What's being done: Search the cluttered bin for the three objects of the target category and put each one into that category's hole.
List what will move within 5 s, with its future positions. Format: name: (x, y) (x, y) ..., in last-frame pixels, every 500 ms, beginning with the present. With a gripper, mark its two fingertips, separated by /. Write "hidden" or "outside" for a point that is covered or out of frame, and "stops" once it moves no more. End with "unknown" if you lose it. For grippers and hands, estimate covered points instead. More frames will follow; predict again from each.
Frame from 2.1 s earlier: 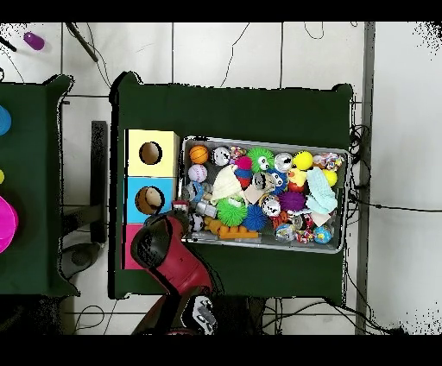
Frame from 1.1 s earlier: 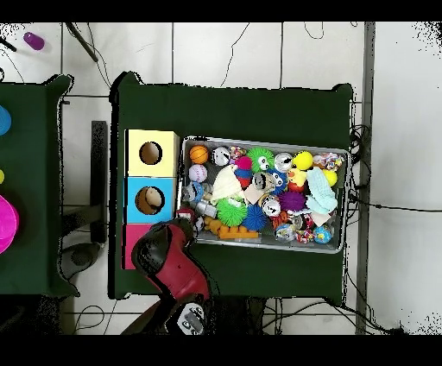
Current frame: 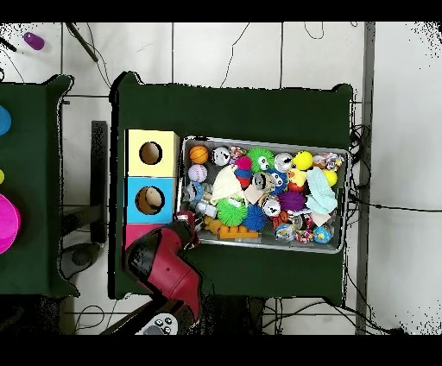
gripper: (205, 218)/(205, 218) (211, 217)/(211, 217) (219, 211)/(225, 222) (217, 210)/(223, 221) (219, 224)/(227, 234) (210, 227)/(221, 233) (190, 228)/(203, 229) (181, 225)/(195, 225) (182, 211)/(195, 210) (182, 200)/(195, 198) (182, 199)/(195, 197)

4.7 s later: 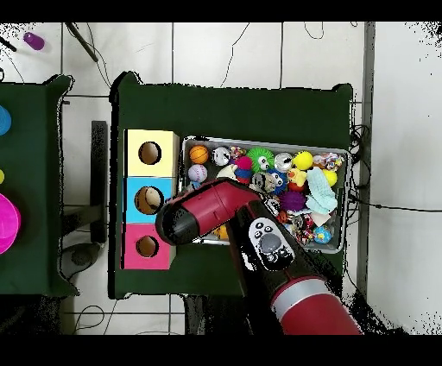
gripper: (182, 200)/(195, 197) (182, 199)/(195, 196) (183, 200)/(195, 196) (183, 200)/(195, 196) (183, 200)/(195, 196) (183, 200)/(196, 197) (183, 200)/(195, 198) (182, 200)/(195, 198) (183, 200)/(196, 198) (190, 202)/(203, 199) (189, 205)/(201, 201)

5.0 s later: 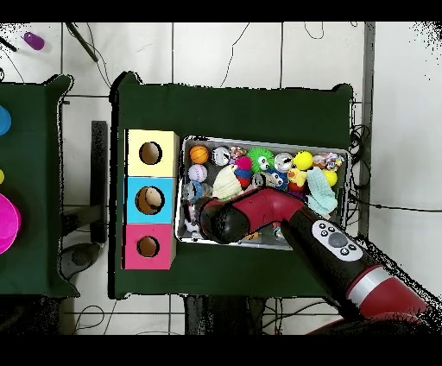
gripper: (189, 205)/(201, 201) (185, 205)/(198, 201) (186, 206)/(198, 202) (188, 204)/(201, 199) (189, 200)/(201, 196) (187, 195)/(199, 191) (188, 189)/(198, 186) (193, 187)/(193, 187) (193, 187)/(193, 187) (195, 188)/(195, 188) (203, 197)/(203, 197)

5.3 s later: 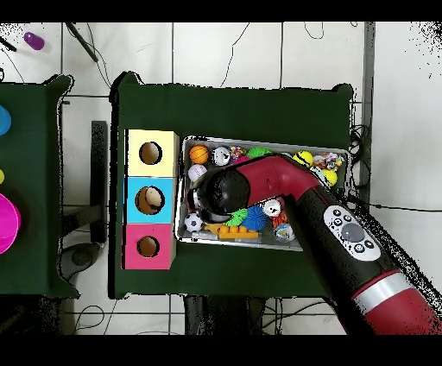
gripper: (206, 198)/(206, 198) (206, 194)/(206, 194) (194, 190)/(194, 190) (183, 186)/(183, 186) (175, 190)/(175, 190) (171, 194)/(171, 194) (170, 203)/(170, 203) (167, 215)/(167, 215) (165, 222)/(165, 222) (168, 226)/(168, 226) (168, 224)/(168, 224)

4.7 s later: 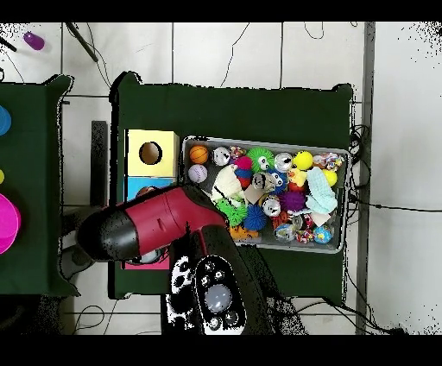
small clear plastic bottle with blue label: hidden hidden (176, 215) (180, 212) (183, 209) (175, 209) (167, 210) (160, 208) (159, 205) (161, 202) (162, 201)
gripper: (170, 227)/(170, 227) (164, 221)/(164, 221) (155, 216)/(155, 216) (157, 210)/(157, 210) (162, 208)/(162, 208) (161, 207)/(161, 207) (152, 206)/(152, 206) (141, 203)/(141, 203) (142, 199)/(142, 199) (148, 197)/(148, 197) (143, 192)/(157, 192)

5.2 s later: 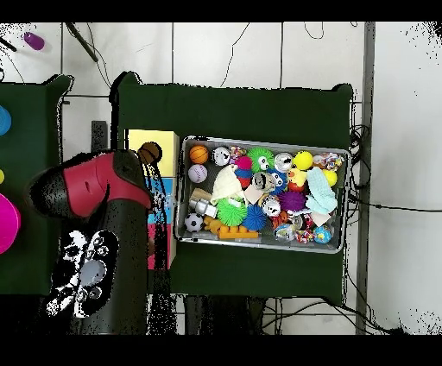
small clear plastic bottle with blue label: (162, 200) (154, 197) (153, 197) hidden (153, 197) stops
gripper: (143, 192)/(157, 192) (145, 193)/(158, 192) (144, 193)/(158, 193) (155, 187)/(169, 188) (201, 177)/(215, 181) (222, 190)/(235, 194) (215, 202)/(229, 205) (220, 205)/(234, 206) (235, 202)/(249, 200) (247, 191)/(262, 188) (261, 186)/(276, 183)

